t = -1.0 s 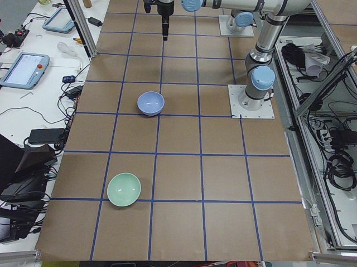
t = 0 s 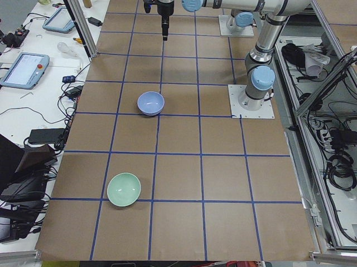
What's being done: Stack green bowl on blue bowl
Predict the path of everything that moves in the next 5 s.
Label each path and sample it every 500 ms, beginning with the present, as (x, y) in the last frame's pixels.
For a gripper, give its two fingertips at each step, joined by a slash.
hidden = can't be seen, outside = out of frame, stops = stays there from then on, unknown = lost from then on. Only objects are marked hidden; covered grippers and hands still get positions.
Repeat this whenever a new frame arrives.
robot gripper: (165, 41)/(166, 36) (163, 61)/(168, 52) (159, 87)/(168, 75) (150, 124)/(165, 113) (141, 158)/(162, 150) (135, 178)/(157, 173) (130, 194)/(152, 193) (132, 195)/(151, 194) (138, 194)/(142, 194) (137, 192)/(141, 192) (136, 189)/(140, 189)

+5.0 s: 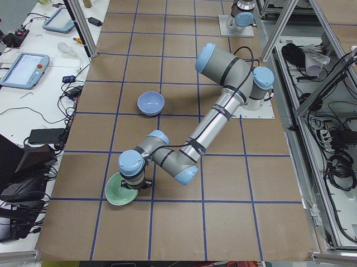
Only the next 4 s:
green bowl: (122, 189) (125, 164) (131, 137) (142, 105) (147, 97) (149, 99) stops
robot gripper: (136, 190)/(139, 190) (139, 164)/(143, 164) (145, 136)/(148, 135) (153, 103)/(156, 101) (155, 93)/(160, 90) (154, 95)/(163, 90) (154, 93)/(166, 86) (158, 73)/(168, 64) (161, 58)/(170, 47)

